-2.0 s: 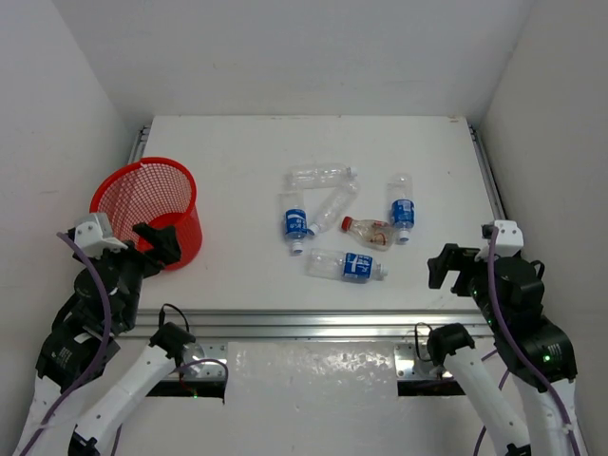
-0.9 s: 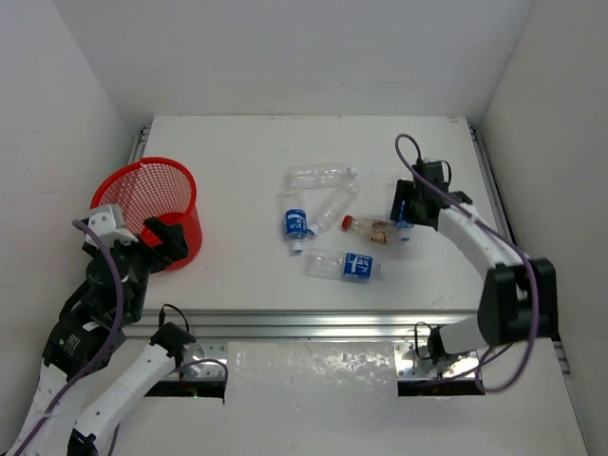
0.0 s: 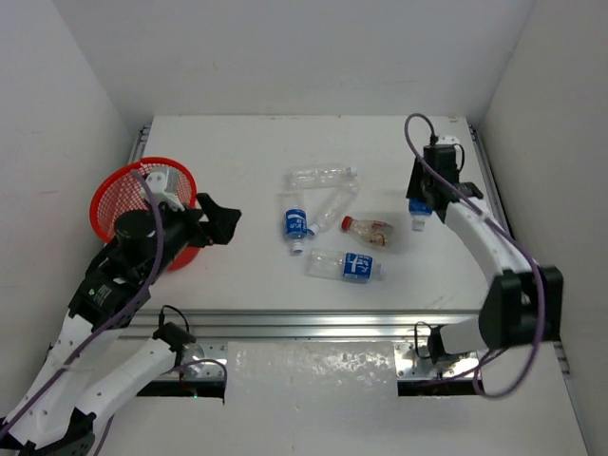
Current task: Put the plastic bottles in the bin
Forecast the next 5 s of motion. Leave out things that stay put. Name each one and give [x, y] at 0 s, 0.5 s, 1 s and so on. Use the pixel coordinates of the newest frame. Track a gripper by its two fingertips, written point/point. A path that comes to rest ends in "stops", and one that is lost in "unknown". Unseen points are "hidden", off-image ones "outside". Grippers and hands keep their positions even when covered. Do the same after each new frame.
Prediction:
blue-label bottle: [421, 195] [331, 238] [288, 235] [161, 182] [155, 211] [155, 219] stops
blue-label bottle: [346, 266] [346, 266] [346, 266] [346, 266] [346, 266] [346, 266] [329, 276] [294, 258] [260, 251] [236, 261] [209, 220]
robot's left gripper: [210, 212]/[243, 212] [296, 213]/[305, 229] [301, 212]/[306, 217] [107, 146]/[123, 132] [107, 176]/[138, 150] [163, 209]/[194, 197] [198, 230]/[225, 232] [231, 234]/[243, 249] [237, 226]/[245, 247] [236, 224]/[243, 248] [190, 160]/[202, 158]
robot's right gripper: [416, 189]/[432, 192] [327, 251]/[327, 239] [320, 257]/[321, 233] [353, 241]/[379, 229] [351, 255]/[377, 242] [339, 277]/[359, 254] [328, 293]/[337, 278] [295, 282]/[300, 269] [262, 274]/[262, 261] [239, 282]/[240, 270] [276, 268]/[295, 248]

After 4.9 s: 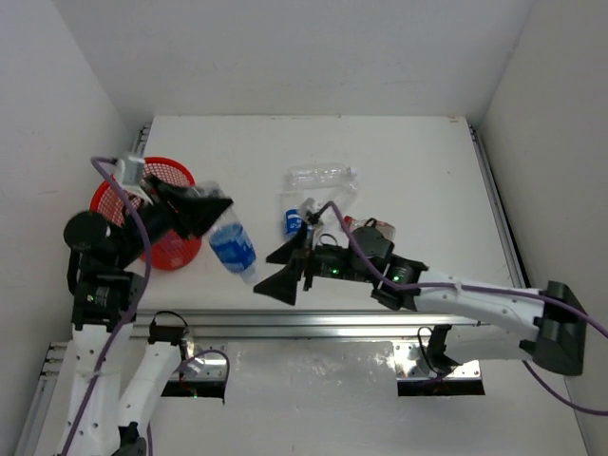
blue-label bottle: [226, 233] [153, 180] [148, 201] [143, 217] [141, 218] [136, 219] [136, 219] [136, 219] [138, 221] [141, 225] [141, 225]
blue-label bottle: [295, 220] [295, 220] [295, 220] [295, 220] [289, 222] [267, 242] [254, 251] [243, 252] [214, 210] [163, 196] [157, 213]
robot's left gripper: [220, 189]/[228, 195] [104, 161]/[117, 147] [103, 173]/[134, 144] [123, 223]/[155, 201] [136, 224]/[168, 205] [205, 223]/[231, 225] [235, 235]/[244, 260] [241, 230]/[245, 251] [211, 184]/[217, 185] [113, 165]/[122, 156] [107, 184]/[139, 157]
robot's right gripper: [255, 285]/[265, 259] [339, 256]/[368, 247] [328, 260]/[359, 249] [281, 217]/[311, 211] [279, 225]/[295, 220] [268, 250]/[281, 237] [258, 272]/[260, 254] [254, 286]/[253, 266] [264, 264]/[280, 232] [344, 251]/[375, 240] [349, 241]/[381, 234]

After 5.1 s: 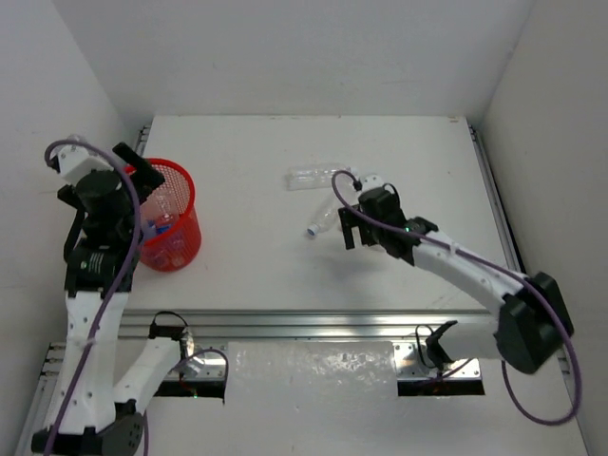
blue-label bottle: [157, 213] [152, 211] [150, 209] [146, 211] [144, 212] [149, 215] [152, 217] [152, 217] hidden [144, 212] [144, 212]
small red-capped bottle: [369, 231] [376, 236] [374, 246] [317, 264] [291, 263] [216, 218] [172, 204] [171, 212] hidden [172, 213] [172, 213]
clear unlabelled bottle: [333, 209] [333, 209] [333, 209] [333, 209] [333, 209] [333, 209] [333, 209] [333, 209] [332, 209] [332, 220] [318, 240]
robot's left gripper: [110, 188]/[144, 162] [144, 214]/[179, 199] [185, 211]/[215, 206] [269, 226]/[281, 239] [289, 233]/[292, 238] [209, 181]/[220, 176] [103, 172]/[113, 162] [115, 179]/[149, 155] [132, 204]/[169, 186] [215, 198]/[240, 198] [306, 229]/[320, 248]
robot's right gripper: [349, 234]/[381, 225] [363, 242]/[386, 226] [369, 249]/[378, 245] [297, 275]/[300, 267] [279, 266]/[281, 258] [307, 257]/[330, 241] [330, 260]/[357, 247] [321, 235]/[353, 234] [316, 206]/[343, 217] [342, 232]/[358, 234] [305, 281]/[307, 265]

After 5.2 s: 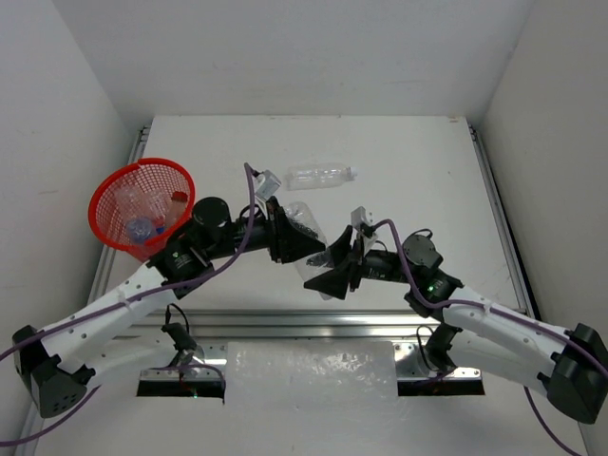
clear unlabelled bottle: [310, 249] [240, 225] [159, 198] [154, 194] [152, 189] [152, 189] [152, 189] [152, 189] [152, 189] [155, 192] [158, 193]
clear unlabelled bottle: [321, 177] [321, 177] [321, 177] [321, 177] [321, 177] hidden [338, 193] [298, 226] [280, 237] [162, 178] [149, 205]
robot's left gripper: [320, 238]/[323, 244] [154, 163]/[171, 151] [121, 175]/[151, 157] [107, 180]/[144, 156] [164, 208]/[197, 200] [188, 211]/[218, 210] [205, 212]/[232, 215] [283, 244]/[298, 255] [297, 234]/[302, 239] [147, 165]/[164, 154] [134, 186]/[152, 176]
robot's right gripper: [304, 283]/[305, 264] [332, 262]/[356, 249] [339, 267]/[365, 255] [337, 256]/[366, 253] [307, 176]/[333, 192] [306, 161]/[328, 179] [322, 192]/[332, 197] [300, 246]/[301, 237] [299, 267]/[294, 255] [332, 226]/[355, 220] [345, 246]/[371, 242]

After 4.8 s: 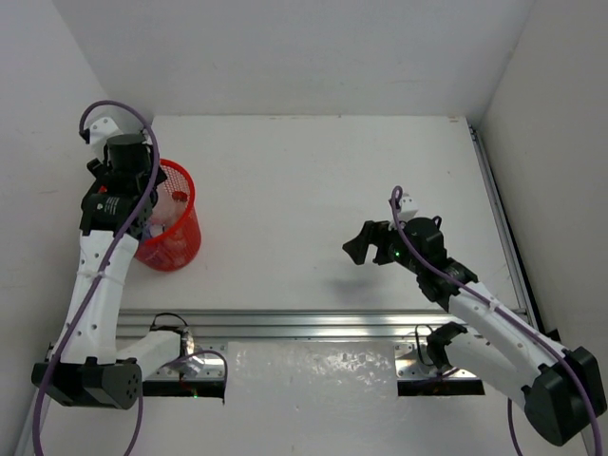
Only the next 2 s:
clear unlabelled bottle: [144, 203] [156, 209] [143, 206] stops
robot's left gripper: [128, 181]/[146, 170] [153, 196]/[179, 186] [114, 194]/[149, 170] [125, 197]/[162, 178] [130, 251]/[167, 242]
robot's right gripper: [345, 245]/[371, 240] [344, 249]/[370, 244] [343, 251]/[369, 246] [351, 251]/[378, 245] [414, 252]/[450, 242]

